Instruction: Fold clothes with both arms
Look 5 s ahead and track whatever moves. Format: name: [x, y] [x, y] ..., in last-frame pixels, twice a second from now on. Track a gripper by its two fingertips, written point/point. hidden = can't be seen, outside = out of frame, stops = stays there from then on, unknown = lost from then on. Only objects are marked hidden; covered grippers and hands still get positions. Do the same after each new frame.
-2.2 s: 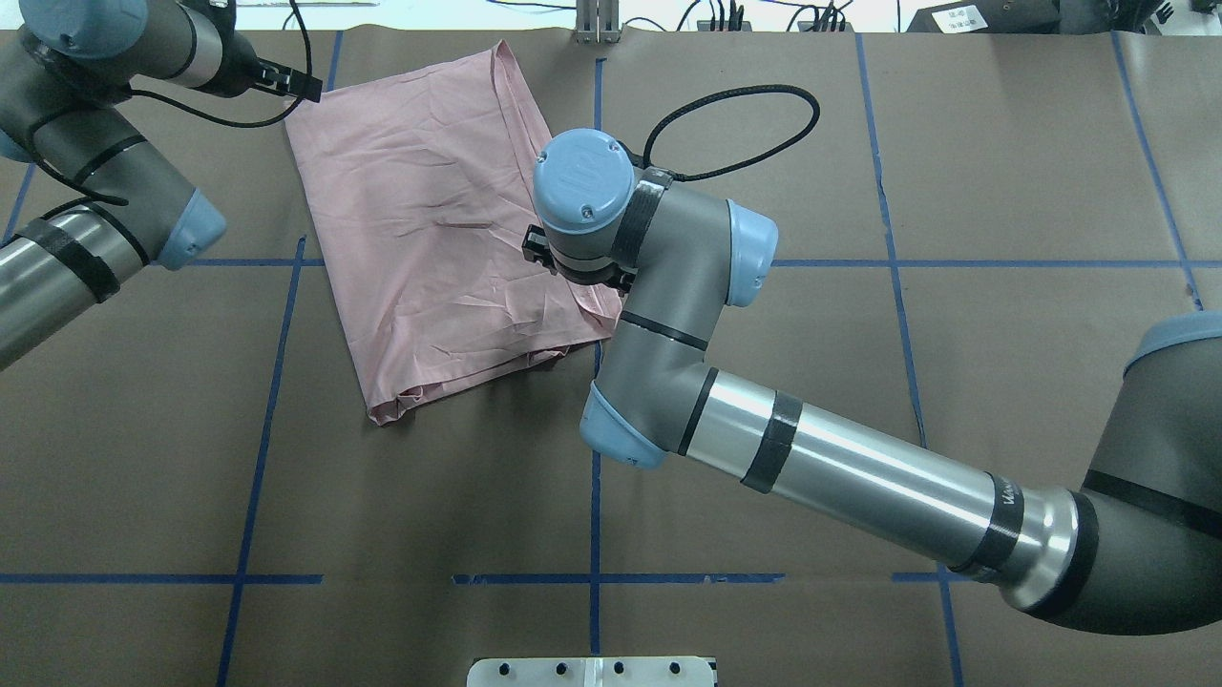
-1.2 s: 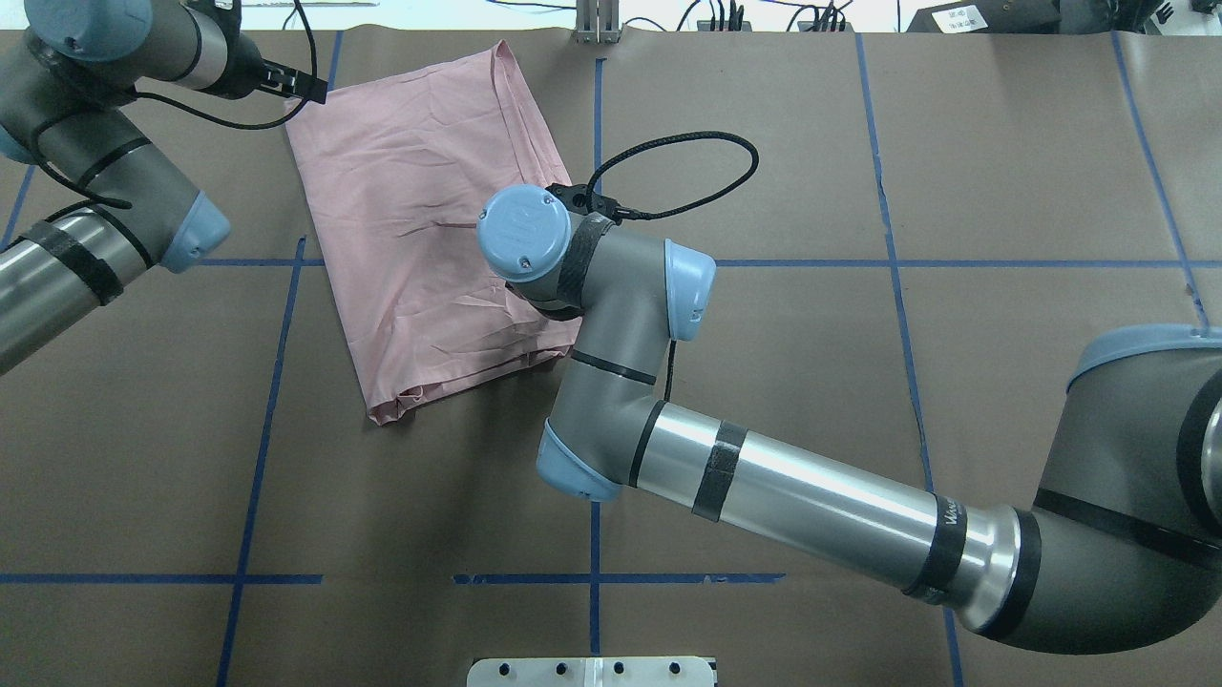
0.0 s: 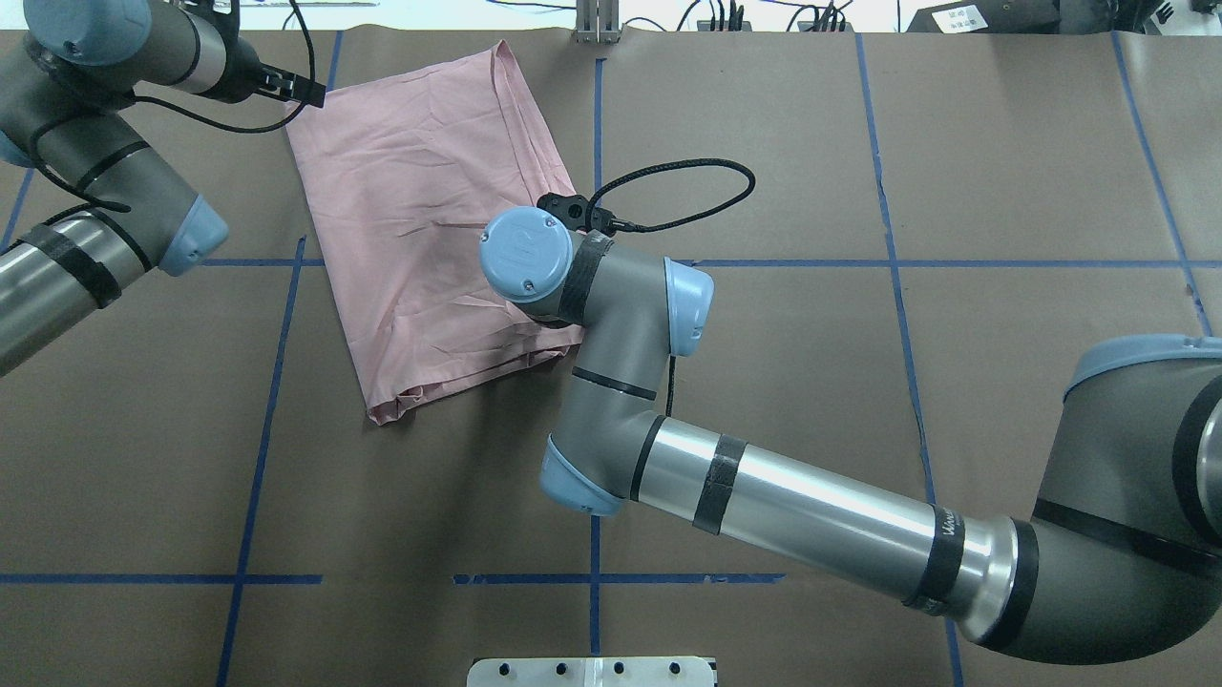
pink garment: [445, 231] [447, 233] [450, 236] [495, 278] [532, 319] [557, 361] [569, 382] stops
robot's left gripper: [259, 83]/[322, 101] [259, 83]/[322, 101] [261, 83]/[323, 100] [265, 83]/[327, 100] [273, 86]/[335, 104] [296, 110]/[358, 123] [339, 268]/[406, 265] [370, 445]/[437, 431] [407, 543]/[457, 529] [423, 576]/[463, 566] [443, 583]/[477, 575]
robot's right gripper: [549, 308]/[587, 320] [567, 316]/[570, 316] [562, 312]/[565, 313] [619, 331]/[622, 332] [669, 417]/[672, 418] [662, 497]/[665, 498] stops

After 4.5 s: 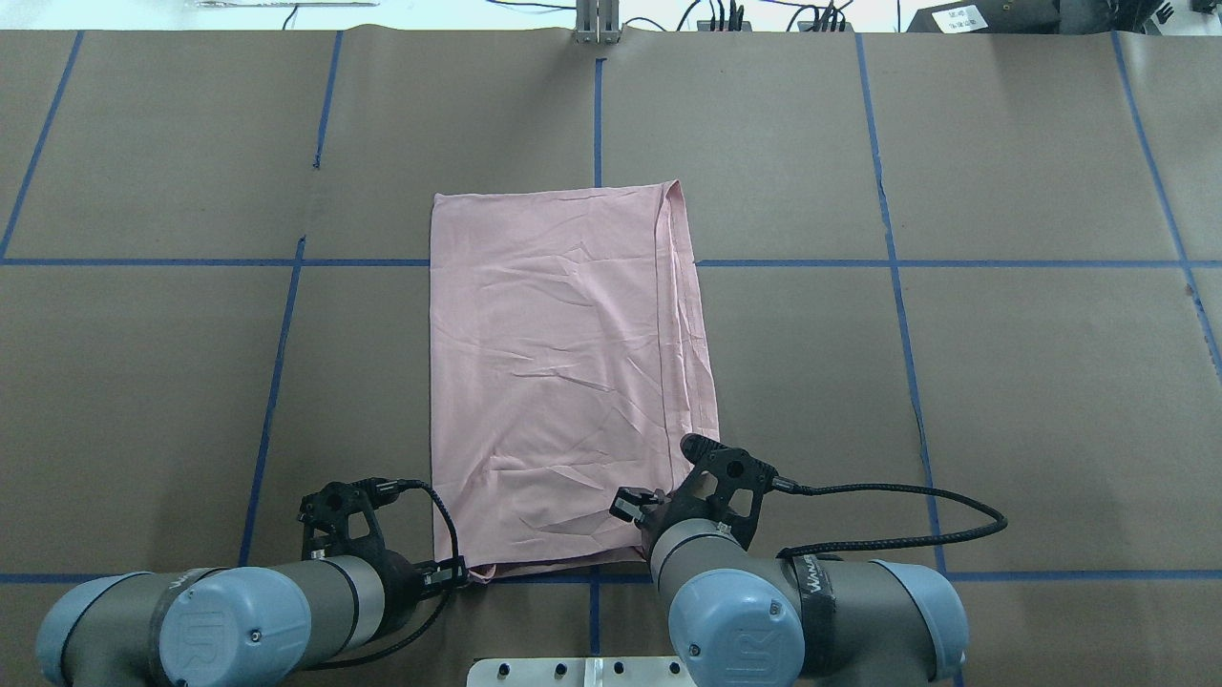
pink garment: [569, 382] [569, 382] [569, 382] [569, 382] [585, 422] [601, 460] [600, 424] [600, 403] [600, 389] stops
robot's left gripper: [425, 577]/[463, 567] [444, 583]/[479, 575] [447, 580]/[478, 573] [460, 571]/[461, 571] [459, 567]/[460, 567] [458, 590]/[459, 590] [457, 478]/[459, 478] [470, 381]/[471, 381] [459, 264]/[477, 263] [392, 190]/[463, 197] [367, 183]/[440, 196]
robot's right gripper: [657, 498]/[660, 500] [658, 498]/[661, 499] [658, 497]/[661, 499] [660, 497]/[663, 498] [670, 497]/[673, 498] [705, 527]/[709, 528] [685, 488]/[689, 489] [675, 403]/[679, 404] [662, 289]/[681, 295] [679, 202]/[740, 209] [707, 174]/[778, 179]

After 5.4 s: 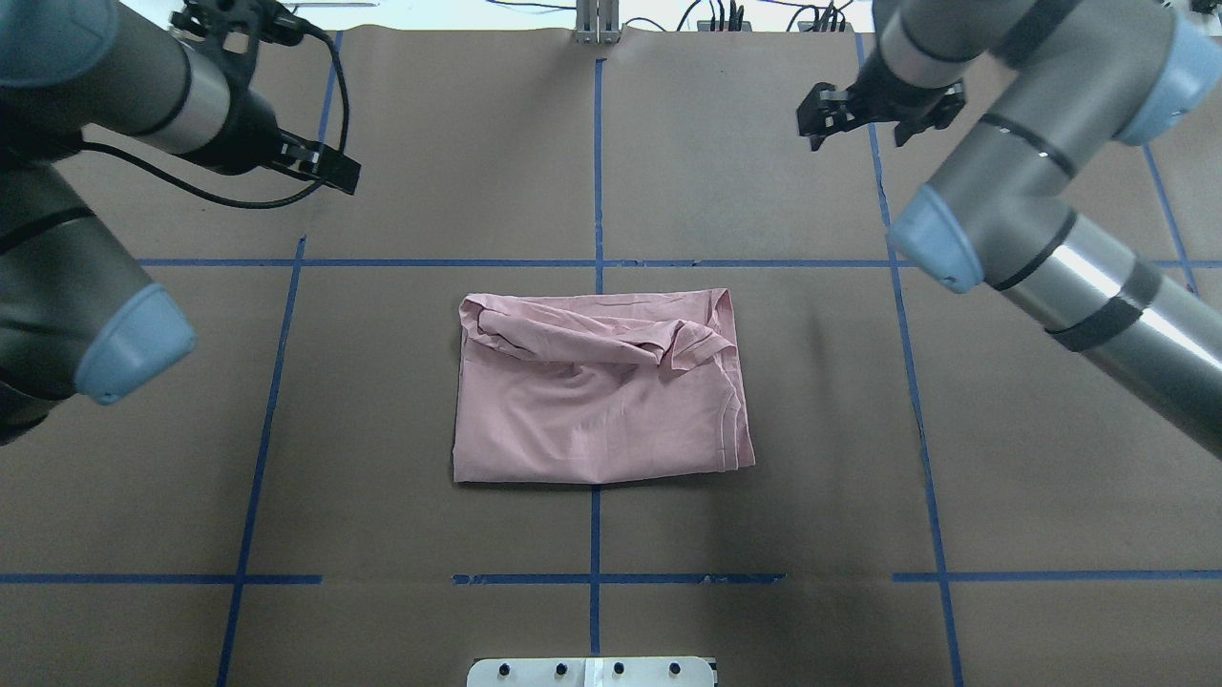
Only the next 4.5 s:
robot's left gripper: [266, 155]/[342, 181] outside/[75, 117] outside outside outside outside outside stops
robot's right gripper: [821, 143]/[898, 139] [1087, 112]/[1167, 91] outside outside outside outside stops

